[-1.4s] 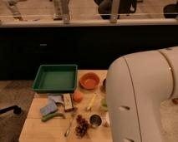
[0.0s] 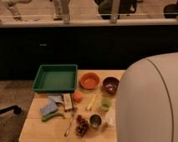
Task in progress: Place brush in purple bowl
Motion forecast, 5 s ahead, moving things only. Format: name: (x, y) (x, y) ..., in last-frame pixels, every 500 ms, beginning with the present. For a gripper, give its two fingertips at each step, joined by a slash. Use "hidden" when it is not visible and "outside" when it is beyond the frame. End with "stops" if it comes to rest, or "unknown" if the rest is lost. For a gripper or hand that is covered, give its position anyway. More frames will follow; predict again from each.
white brush: hidden hidden hidden hidden hidden (111, 93) (112, 91) (113, 89) (114, 88) stops
robot's right gripper: (134, 107)/(133, 108) (127, 105)/(126, 105) (121, 102)/(120, 102) (114, 100)/(113, 100) (109, 95)/(108, 95) (108, 92)/(107, 93) (110, 89)/(109, 90) (111, 88)/(110, 89) (113, 88)/(112, 88) (115, 88)/(112, 89) (120, 86)/(107, 90)

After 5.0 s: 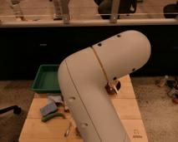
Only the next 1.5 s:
white brush: (114, 87) (114, 89) (114, 91) (114, 93)

